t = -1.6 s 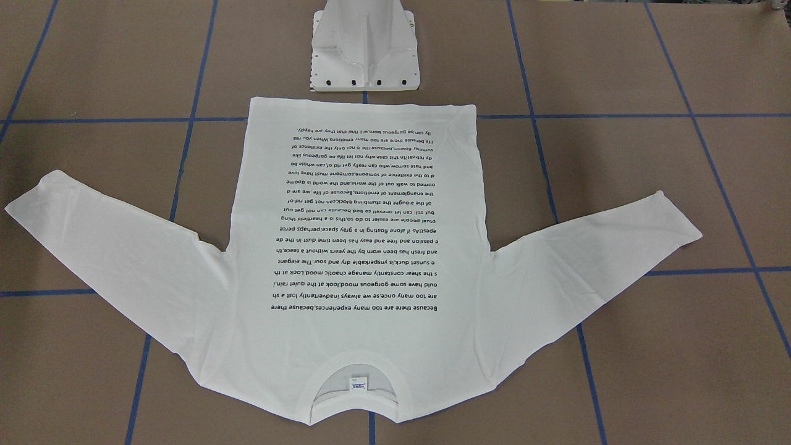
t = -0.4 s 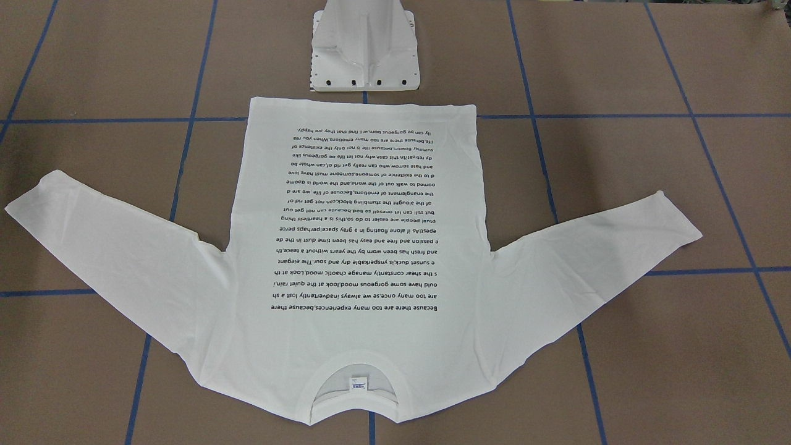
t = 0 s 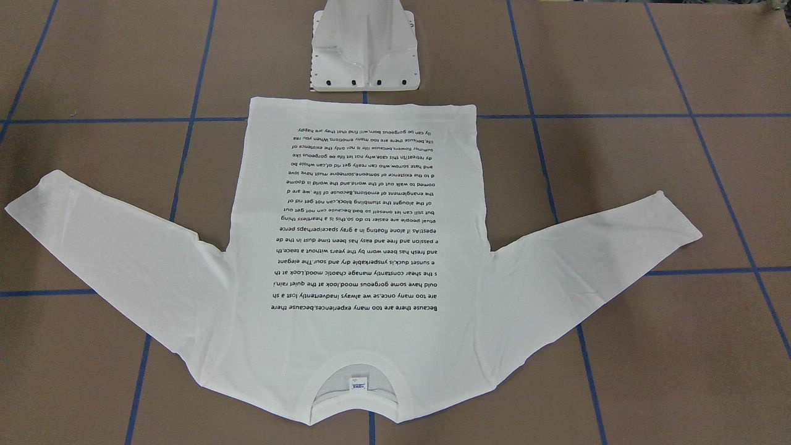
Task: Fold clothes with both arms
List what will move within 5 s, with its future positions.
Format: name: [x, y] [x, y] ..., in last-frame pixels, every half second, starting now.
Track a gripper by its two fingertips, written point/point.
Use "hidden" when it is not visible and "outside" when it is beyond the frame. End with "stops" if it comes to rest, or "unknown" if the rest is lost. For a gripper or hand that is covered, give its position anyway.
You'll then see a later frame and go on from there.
white long-sleeved shirt with black text: [353, 263] [353, 263] [353, 263] [353, 263] [353, 263] [354, 263] [355, 263] [356, 263] [361, 264] [374, 264] [387, 263]
robot's right gripper: outside outside [14, 223]/outside [20, 215]/outside [22, 213]/outside [29, 209]/[3, 206] [20, 205]/[15, 204] [25, 204]/[24, 204] [78, 232]/[78, 231] [225, 263]/[224, 263] [446, 245]/[446, 245]

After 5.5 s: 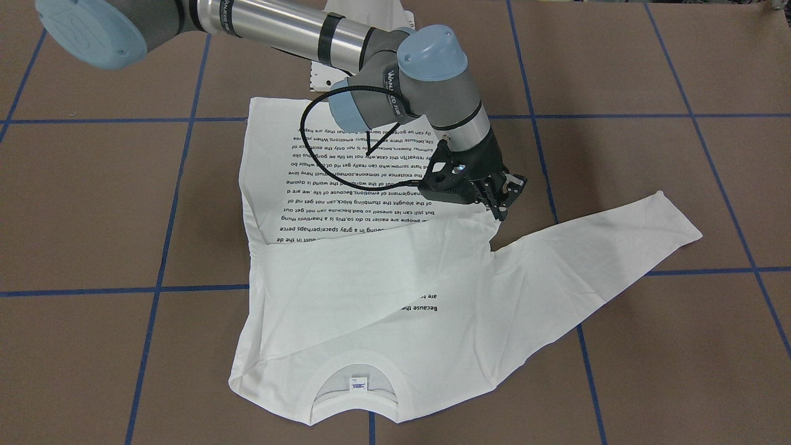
robot's left gripper: outside outside outside [789, 229]/[749, 220] [733, 221]/[699, 212] [714, 221]/[684, 213] [709, 230]/[681, 223] [708, 232]/[682, 226] [701, 234]/[675, 227] [687, 233]/[680, 231] [671, 229]/[670, 229]
robot's right gripper: [502, 218]/[502, 218] [503, 223]/[501, 223] [517, 231]/[486, 226] [440, 249]/[401, 240] [318, 257]/[286, 244] [269, 259]/[236, 248] [264, 258]/[231, 247] stops

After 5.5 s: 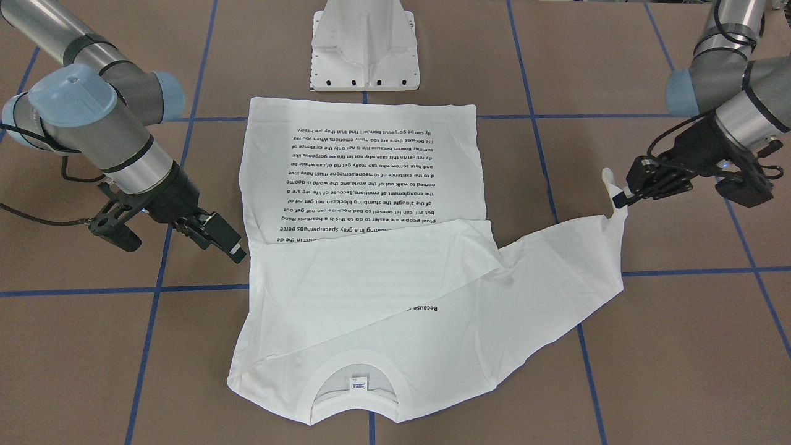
white long-sleeved shirt with black text: [392, 262] [376, 262] [368, 260] stops
robot's left gripper: [615, 207]/[614, 207] [461, 224]/[460, 224] [319, 229]/[317, 229] [279, 244]/[278, 244] [262, 231]/[234, 228] [305, 205]/[270, 198] [389, 216]/[358, 209] [428, 230]/[398, 222] [438, 231]/[401, 222] stops
robot's right gripper: [241, 260]/[210, 247] [208, 265]/[177, 253] [165, 265]/[131, 254] [150, 266]/[115, 255] [151, 265]/[116, 253] [194, 245]/[162, 234] [271, 194]/[243, 184] [289, 143]/[262, 130] [276, 112]/[251, 97] [270, 107]/[248, 93] [266, 105]/[252, 97]

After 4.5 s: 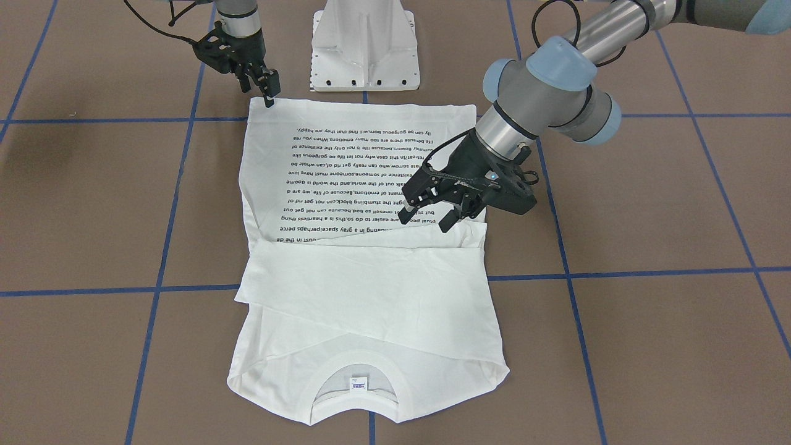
white long-sleeved shirt with black text: [366, 260] [366, 260] [366, 260] [366, 260] [366, 260] [366, 260] [366, 260] [366, 260] [367, 257] [370, 248] [373, 239]
robot's left gripper: [439, 231]/[401, 222] [439, 231]/[401, 222] [447, 230]/[411, 223] [460, 193]/[427, 190] [474, 134]/[444, 136] [478, 118]/[448, 124] [477, 113]/[451, 120] [477, 109]/[453, 117] [472, 111]/[458, 116] [461, 91]/[460, 91] [453, 70]/[452, 70]
robot's right gripper: [270, 107]/[248, 93] [266, 106]/[252, 96] [260, 100]/[260, 99] [262, 96]/[261, 96] [262, 96]/[261, 96] [264, 95]/[263, 95] [264, 95]/[264, 95] [264, 96]/[264, 95] [264, 96]/[263, 95] [264, 96]/[264, 95] [261, 88]/[260, 88]

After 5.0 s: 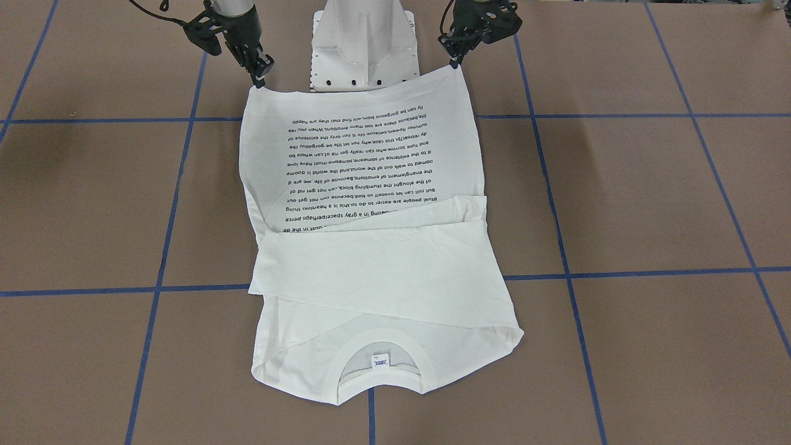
white long-sleeved shirt with black text: [373, 239] [375, 254] [376, 275] [378, 287] [380, 294] stops
robot's left gripper: [452, 69]/[452, 70] [447, 83]/[446, 83] [482, 181]/[481, 181] [519, 255]/[518, 256] [529, 294]/[528, 294] [527, 321]/[526, 321] [528, 327]/[527, 328] [527, 326]/[526, 326] [532, 323]/[521, 327] [540, 320]/[529, 324] [543, 319]/[532, 322]
robot's right gripper: [261, 88]/[260, 88] [261, 105]/[260, 105] [241, 183]/[241, 183] [219, 270]/[219, 269] [227, 335]/[226, 335] [239, 358]/[239, 357] [246, 359]/[245, 358] [251, 355]/[250, 354] [272, 349]/[251, 334] [282, 257]/[248, 238] [276, 236]/[252, 213]

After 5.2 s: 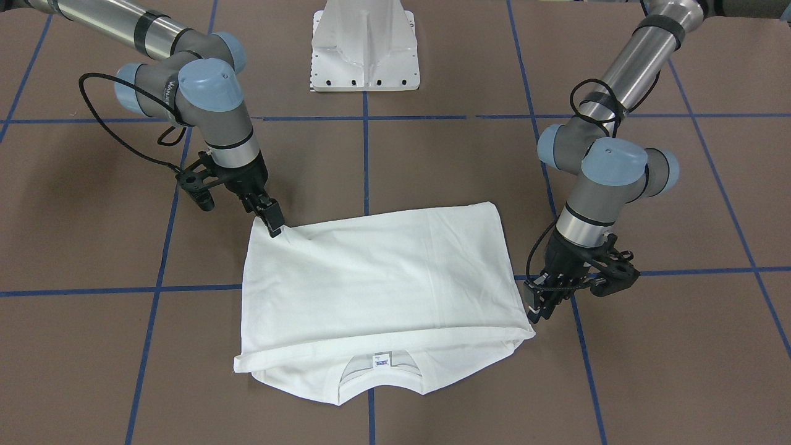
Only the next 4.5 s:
white long-sleeved shirt with black text: [382, 299] [382, 299] [367, 278] [340, 239] [314, 201] [305, 189] [305, 189] [305, 189] [319, 197] [335, 205]
robot's left gripper: [543, 319]/[532, 322] [542, 319]/[531, 323] [543, 320]/[532, 323] [530, 307]/[519, 309] [477, 233]/[466, 234] [443, 188]/[430, 191] [445, 177]/[428, 183] [440, 170]/[422, 176] [436, 183]/[433, 184] [460, 246]/[459, 246]
robot's right gripper: [275, 235]/[253, 212] [269, 223]/[266, 220] [262, 211]/[261, 211] [262, 135]/[261, 135] [263, 65]/[260, 63] [274, 85]/[249, 65] [268, 161]/[245, 136] [259, 189]/[234, 165] [255, 194]/[231, 169] [253, 196]/[230, 171]

